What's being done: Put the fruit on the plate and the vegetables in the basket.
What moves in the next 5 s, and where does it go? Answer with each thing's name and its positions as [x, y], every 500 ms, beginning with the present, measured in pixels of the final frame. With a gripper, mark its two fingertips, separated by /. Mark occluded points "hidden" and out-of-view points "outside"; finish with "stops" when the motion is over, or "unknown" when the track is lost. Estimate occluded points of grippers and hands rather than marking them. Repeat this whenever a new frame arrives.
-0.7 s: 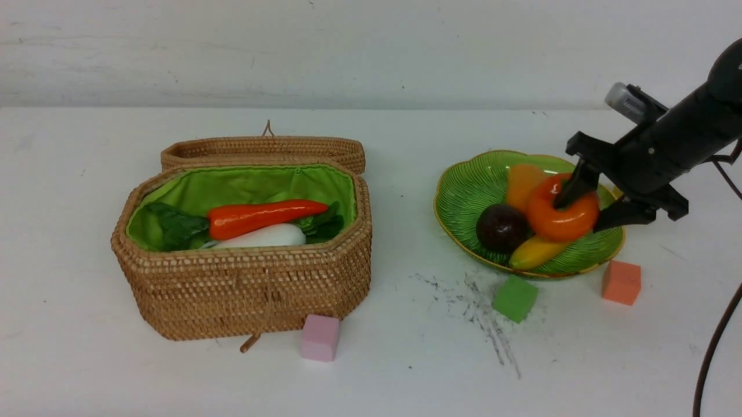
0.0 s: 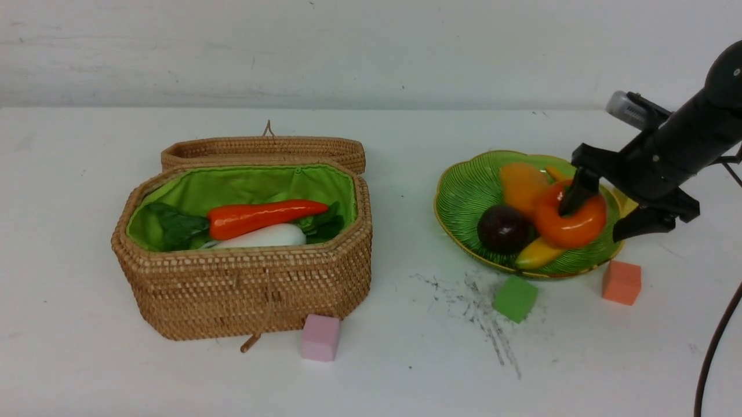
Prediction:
orange persimmon: [570, 214] [580, 224] [586, 231] stops
yellow banana: [556, 232] [548, 226] [543, 222] stops
robot's right gripper: [563, 210]/[612, 233] [585, 150]/[632, 170] [692, 75]/[693, 75] [733, 249]/[733, 249] [714, 405]/[714, 404] outside outside outside stops

